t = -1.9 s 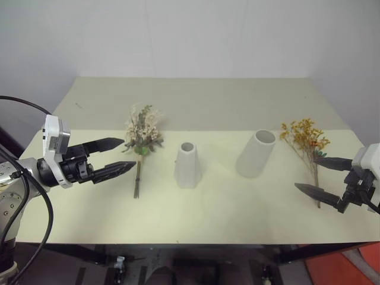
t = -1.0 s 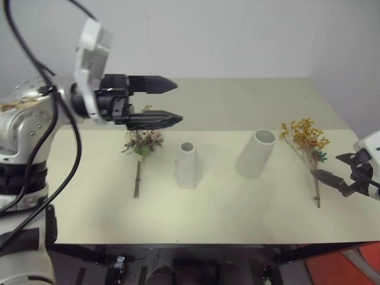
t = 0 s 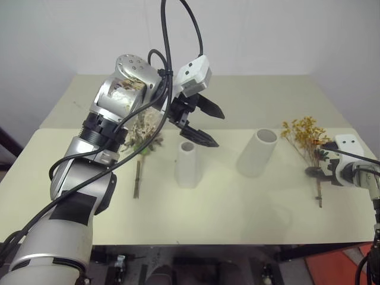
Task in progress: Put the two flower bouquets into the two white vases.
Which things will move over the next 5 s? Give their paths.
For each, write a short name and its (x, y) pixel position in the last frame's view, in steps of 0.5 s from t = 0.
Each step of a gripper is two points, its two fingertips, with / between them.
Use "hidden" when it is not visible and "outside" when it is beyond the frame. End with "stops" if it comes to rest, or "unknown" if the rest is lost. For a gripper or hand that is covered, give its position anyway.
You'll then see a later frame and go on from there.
yellow flower bouquet: (308, 150) (330, 111) (351, 71) (363, 36) (327, 46) (299, 64) (289, 80) (290, 88) (273, 115) stops
left gripper: (224, 118)/(219, 146) (220, 114)/(217, 142) (216, 111)/(214, 138) (211, 107)/(211, 134) (204, 110)/(206, 136) (202, 110)/(204, 136) (201, 110)/(204, 136) (201, 109)/(204, 135) (199, 106)/(204, 132) (181, 96)/(190, 120) (163, 87)/(176, 107)
right gripper: (324, 164)/(305, 171) (333, 126)/(319, 130) (342, 88)/(333, 90) (342, 53)/(338, 52) (302, 71)/(299, 71) (276, 99)/(272, 98) (270, 106)/(260, 107) (284, 118)/(257, 124) (273, 132)/(247, 145) (289, 142)/(266, 158) (305, 151)/(285, 172)

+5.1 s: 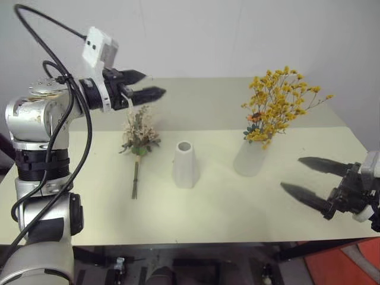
pink and white flower bouquet: (142, 143) (142, 143) (142, 143) (142, 143) (142, 141) (135, 70) (130, 10) (142, 13) (164, 30) (175, 39) (182, 46)
left gripper: (147, 75)/(166, 90) (144, 112)/(157, 123) (141, 148)/(148, 156) (148, 150)/(157, 157) (145, 151)/(148, 155) (146, 83)/(148, 86) (148, 18)/(150, 20) (160, 22)/(163, 25) (183, 51)/(185, 54) (192, 65)/(194, 68) (197, 80)/(199, 83)
right gripper: (298, 159)/(280, 183) (273, 154)/(261, 179) (248, 148)/(241, 175) (253, 148)/(244, 174) (257, 149)/(246, 175) (259, 146)/(246, 172) (262, 147)/(247, 173) (264, 153)/(249, 180) (264, 158)/(249, 184) (264, 161)/(249, 188) (266, 161)/(249, 187)

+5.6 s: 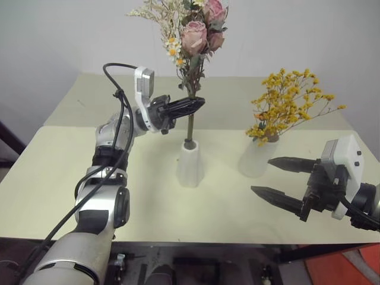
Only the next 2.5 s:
pink and white flower bouquet: (191, 56) (191, 75) (194, 78) (204, 102) stops
left gripper: (203, 98)/(205, 101) (203, 118)/(205, 122) (204, 119)/(204, 126) (189, 120)/(191, 137) (167, 124)/(168, 142) (130, 129)/(133, 151)
right gripper: (268, 162)/(251, 187) (269, 161)/(252, 186) (267, 159)/(251, 186) (265, 162)/(249, 188) (267, 160)/(251, 187) (304, 163)/(287, 188)

